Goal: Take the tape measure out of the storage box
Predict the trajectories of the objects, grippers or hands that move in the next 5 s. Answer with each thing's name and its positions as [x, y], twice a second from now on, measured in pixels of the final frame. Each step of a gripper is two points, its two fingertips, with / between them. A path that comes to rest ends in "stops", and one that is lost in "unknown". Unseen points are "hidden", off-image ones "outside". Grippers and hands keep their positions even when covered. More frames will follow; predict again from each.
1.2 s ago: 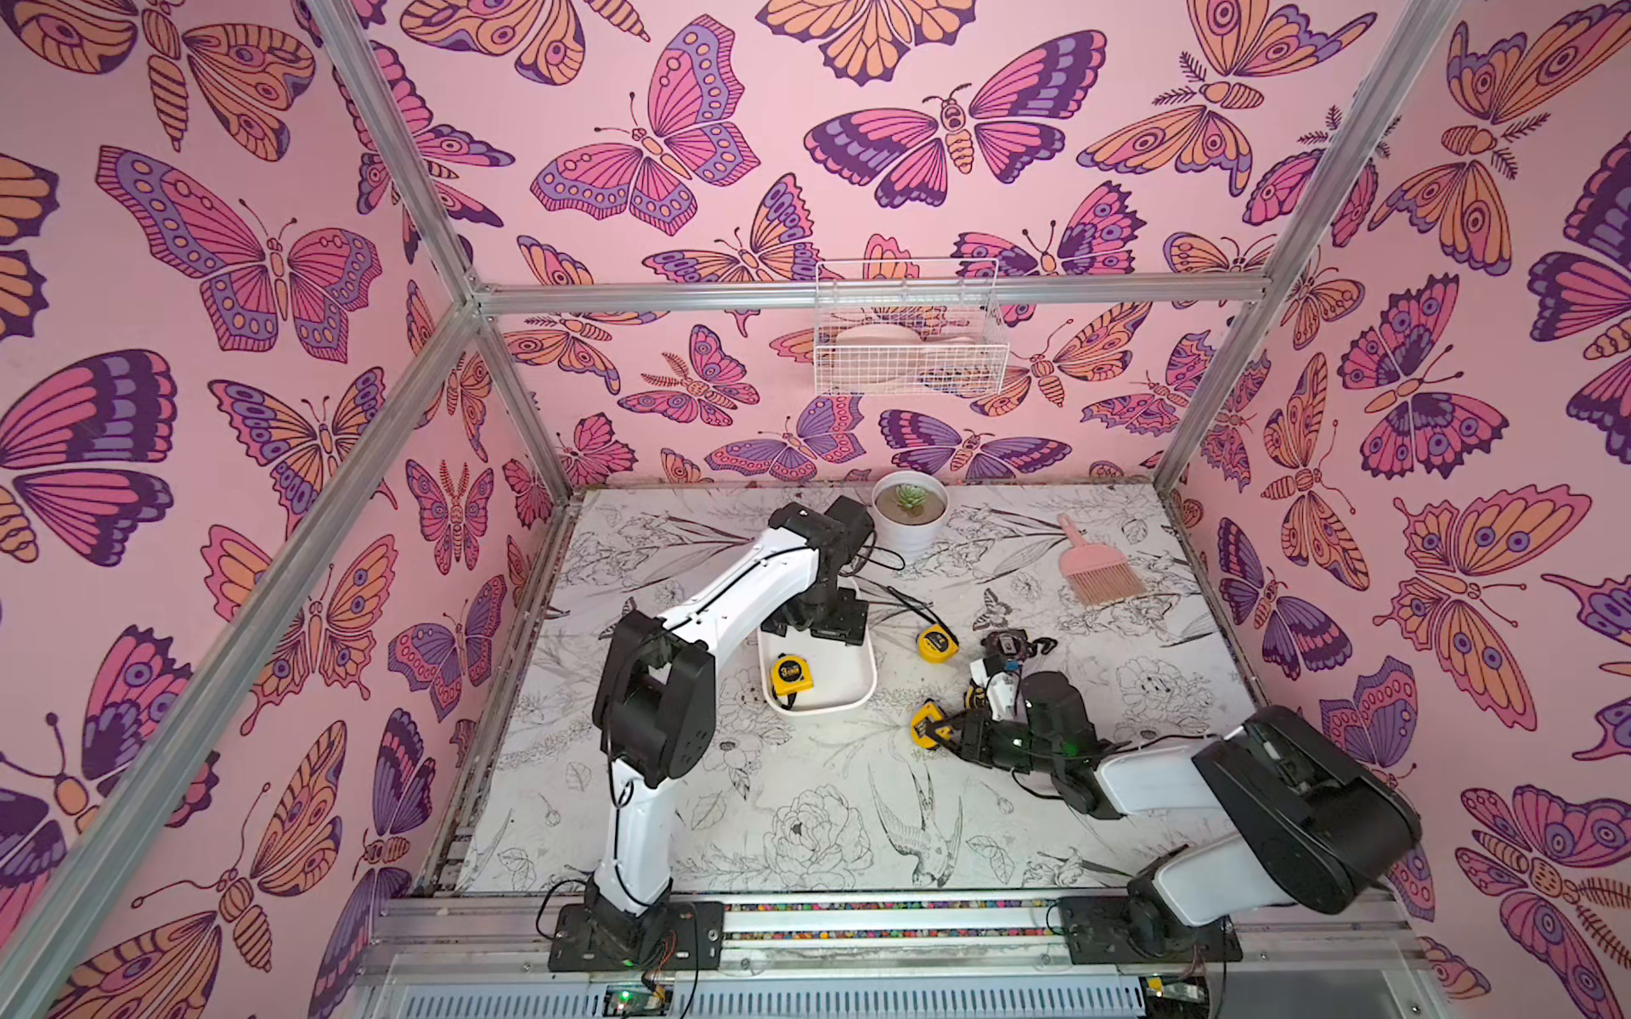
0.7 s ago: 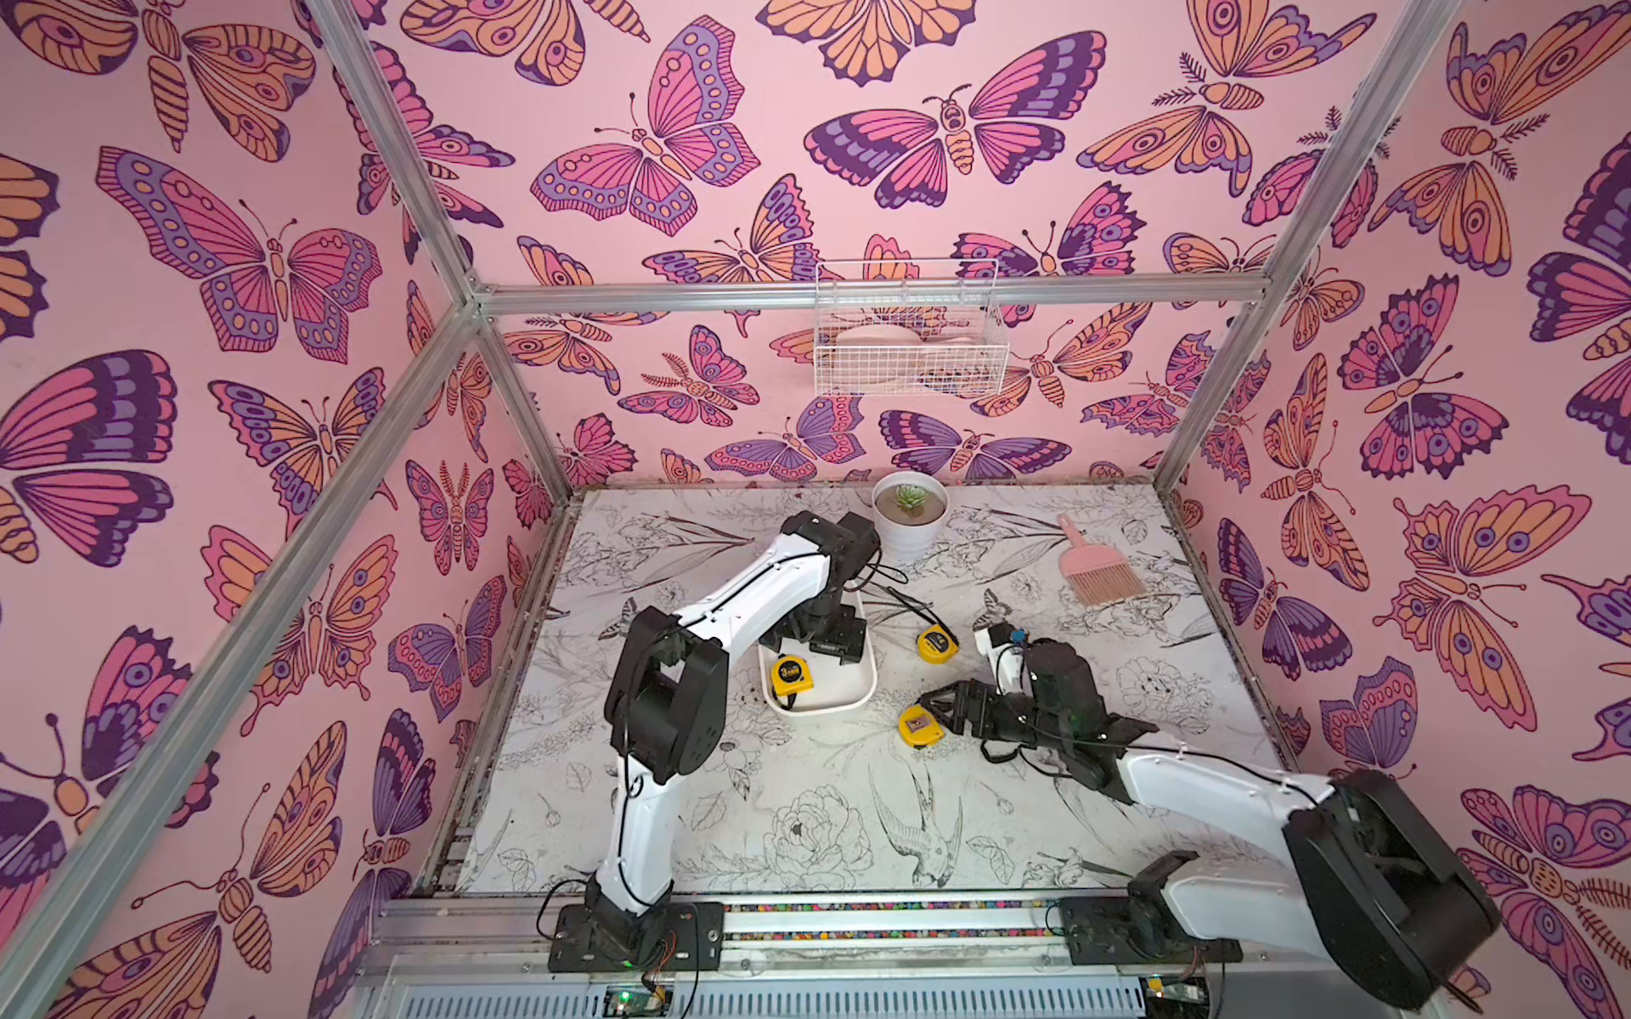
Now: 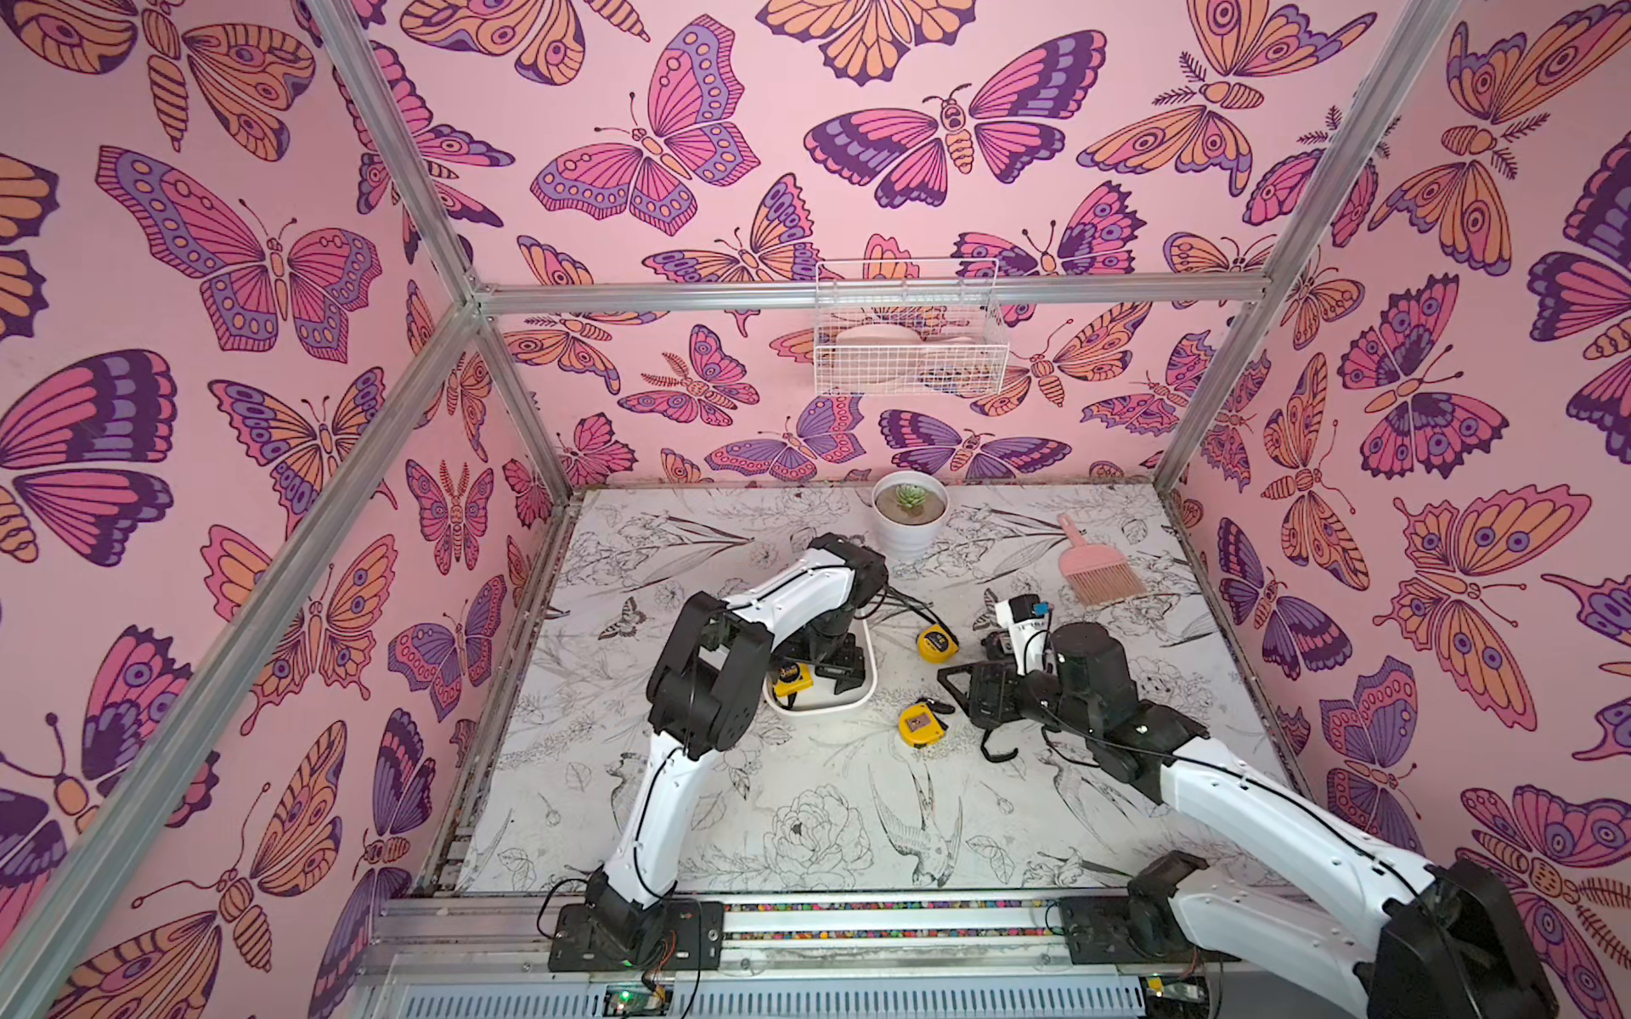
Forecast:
yellow tape measure with black label: [793, 678] [798, 675] [821, 662] [823, 663] [824, 665] [836, 649] [861, 617] [875, 621] [883, 623] [912, 613] [1027, 600]
robot's left gripper: [777, 683]/[837, 693] [782, 683]/[842, 689] [807, 661]/[867, 661] [801, 654]/[861, 656] [806, 663]/[849, 667] [818, 649]/[856, 648] [849, 625]/[887, 614] [865, 630]/[902, 614] [868, 630]/[904, 613] [840, 609]/[901, 583] [791, 592]/[855, 574]
robot's right gripper: [940, 674]/[981, 670] [946, 669]/[988, 664] [946, 670]/[988, 666] [941, 675]/[981, 671] [946, 670]/[986, 665] [941, 673]/[978, 672] [905, 645]/[935, 644] [872, 637]/[896, 634] [870, 621]/[876, 622] [887, 617]/[894, 617] [1034, 593]/[1041, 599]

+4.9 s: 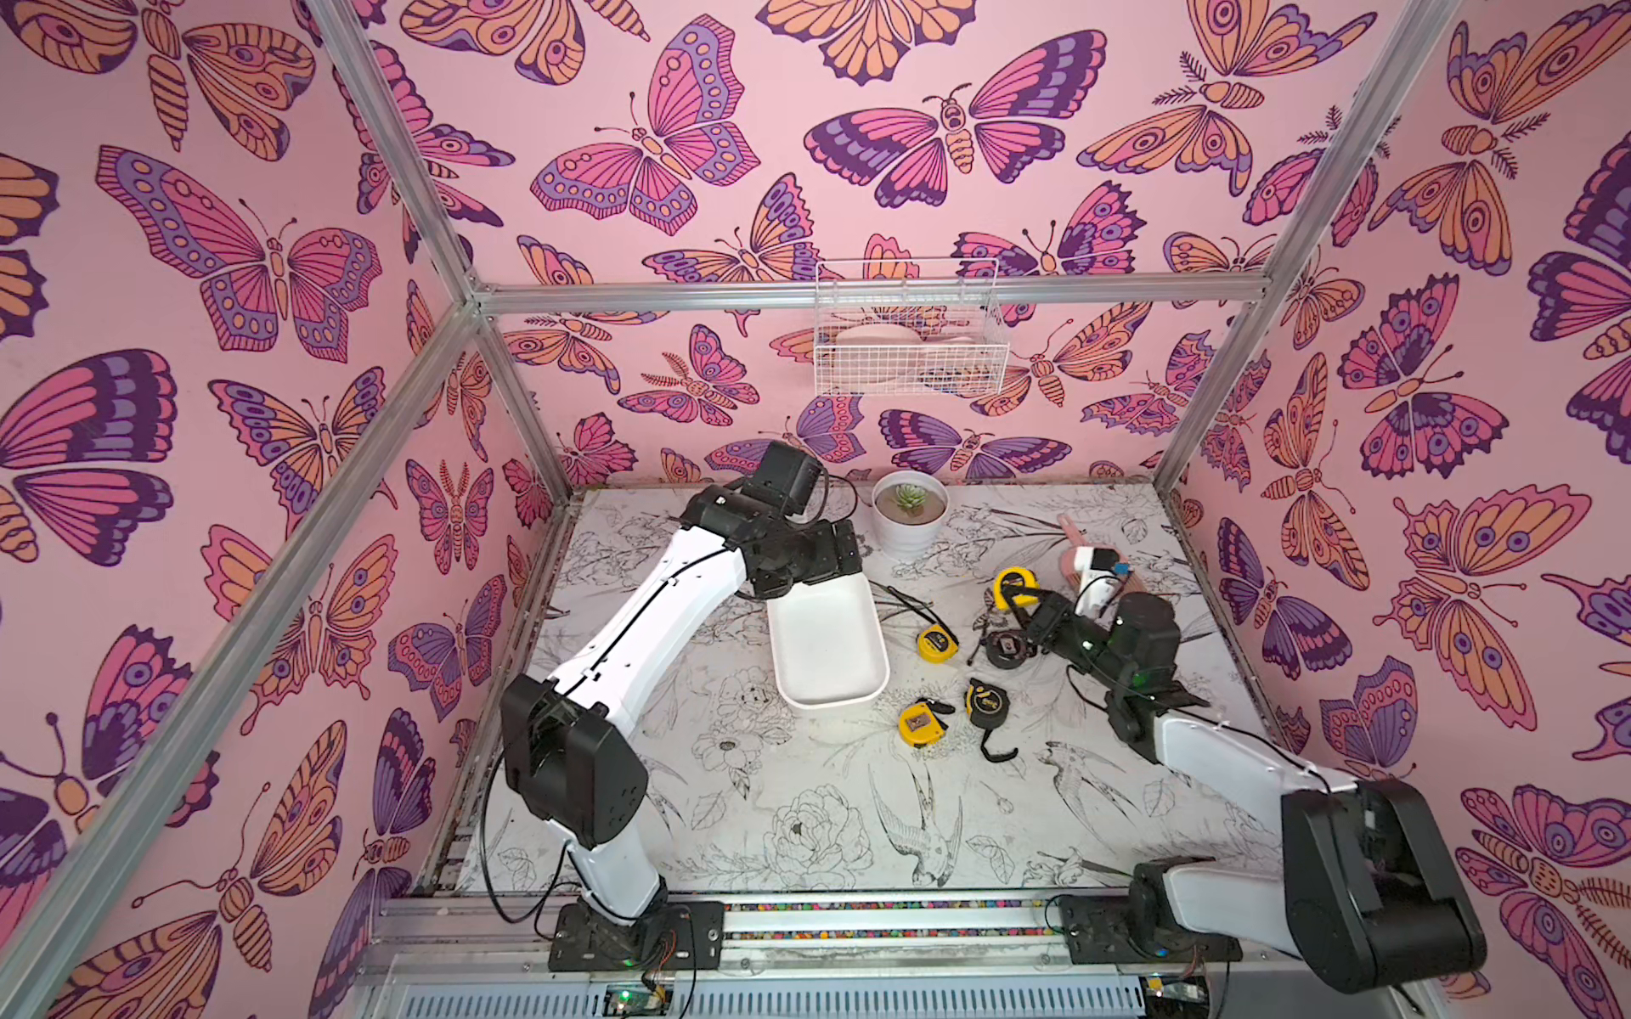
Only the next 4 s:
yellow tape measure with black label: [1014, 588] [1058, 658] [1064, 718] stops
robot's left gripper: [793, 582]/[857, 562] [791, 600]/[854, 586] [789, 607]/[852, 595] [767, 633]/[831, 624] [748, 643]/[813, 636] [657, 644]/[723, 638] [619, 654]/[681, 644] [633, 627]/[696, 621] [633, 625]/[696, 620]
robot's right gripper: [1004, 590]/[1011, 595] [1046, 674]/[1053, 683] [1051, 718]/[1067, 737] [1061, 684]/[1102, 724] [1069, 666]/[1120, 702] [1097, 619]/[1163, 641] [1080, 615]/[1144, 627] stops

